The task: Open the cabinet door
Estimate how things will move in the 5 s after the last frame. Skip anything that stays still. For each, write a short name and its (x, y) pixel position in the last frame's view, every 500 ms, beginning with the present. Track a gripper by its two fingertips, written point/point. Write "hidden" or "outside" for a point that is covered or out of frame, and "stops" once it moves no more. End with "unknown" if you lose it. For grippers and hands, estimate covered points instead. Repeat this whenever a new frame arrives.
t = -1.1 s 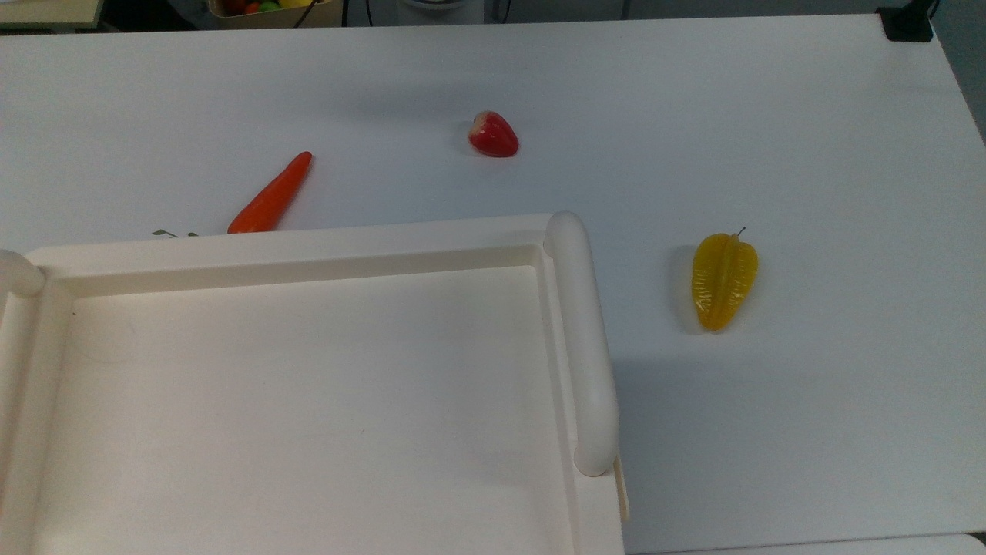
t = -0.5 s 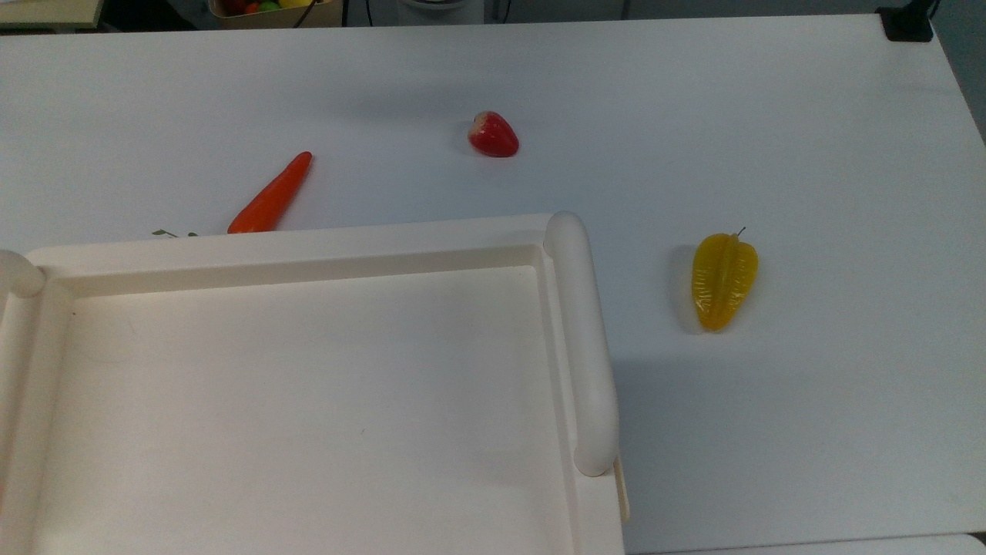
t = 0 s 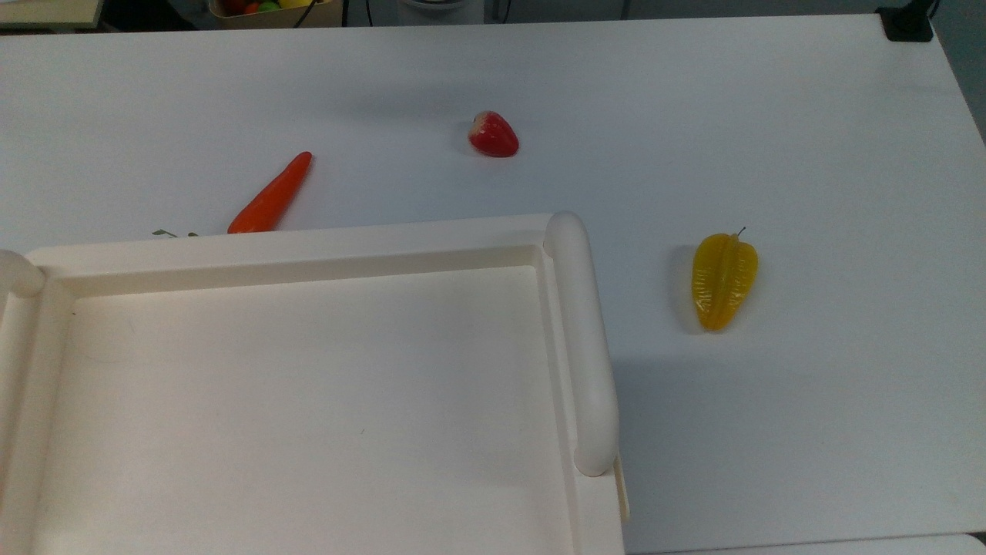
gripper: outside outside outside/(326, 6) (240, 30)/(327, 24) (238, 139)/(334, 132) (328, 214)/(433, 205) (409, 231)/(507, 217) (432, 280)/(493, 275) (463, 288)/(503, 285) (477, 289)/(493, 288) (475, 278)/(491, 276)

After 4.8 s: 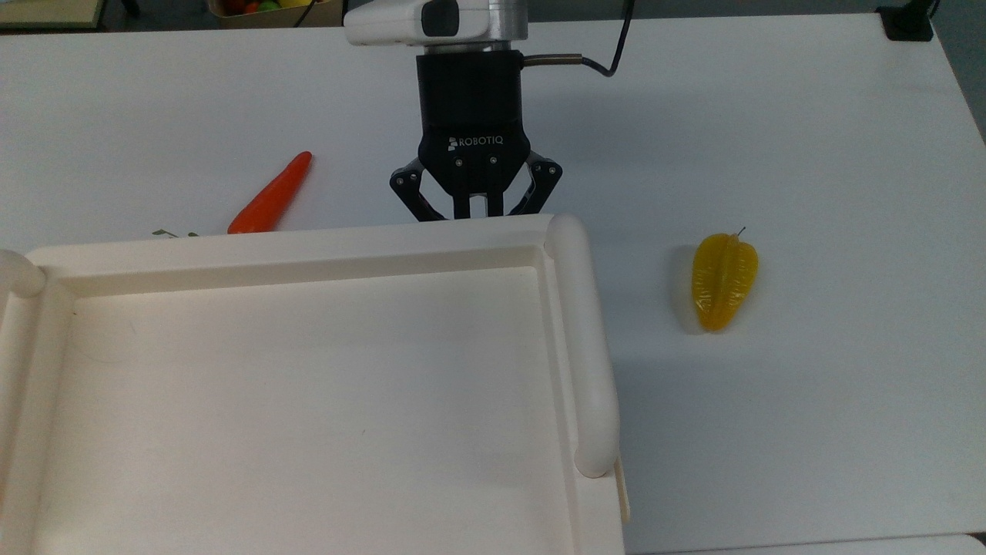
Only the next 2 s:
cream cabinet door: hidden (333, 274) (291, 217) (238, 190) (199, 182)
gripper: (476, 286)/(492, 285) (463, 230)/(479, 229) (373, 121)/(404, 121) (300, 35)/(387, 41) (296, 13)/(380, 20)

